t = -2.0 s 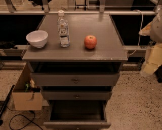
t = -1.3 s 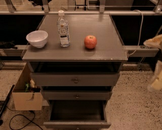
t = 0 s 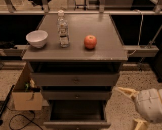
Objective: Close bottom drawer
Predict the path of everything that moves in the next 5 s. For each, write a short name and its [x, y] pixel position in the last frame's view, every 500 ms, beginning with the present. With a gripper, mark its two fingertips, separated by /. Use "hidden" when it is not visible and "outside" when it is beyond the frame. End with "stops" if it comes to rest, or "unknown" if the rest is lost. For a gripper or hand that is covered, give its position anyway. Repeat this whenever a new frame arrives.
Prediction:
robot gripper: [115, 89]/[129, 129] [107, 94]/[116, 129] [99, 99]/[103, 129] [95, 104]/[96, 128] [98, 109]/[98, 123] [101, 113]/[101, 118] [100, 115]/[101, 117] [97, 113]/[98, 115] [97, 111]/[97, 113] [96, 112]/[97, 113] [95, 115]/[96, 117]

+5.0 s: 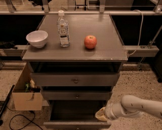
gray wooden drawer: [77, 115] [77, 115] [77, 115] [77, 115] [77, 115] [77, 115] [77, 115] [77, 115] [77, 114] [77, 113] [77, 111]
robot gripper: [95, 115]/[96, 117] [96, 117]/[97, 119] [95, 118]/[96, 120] [93, 127]/[94, 128] [92, 129]/[92, 129] [90, 129]/[91, 129] [89, 129]/[90, 129] [89, 129]/[90, 129] [88, 128]/[88, 129] [87, 125]/[86, 129] [86, 121]/[84, 127]

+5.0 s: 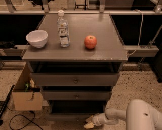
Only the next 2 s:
gray wooden drawer: [77, 111] [77, 109] [77, 108] [77, 108] [77, 106]
robot gripper: [86, 121]/[84, 127] [85, 121]/[84, 124] [86, 118]/[83, 127] [88, 114]/[85, 128] [90, 111]/[85, 128]

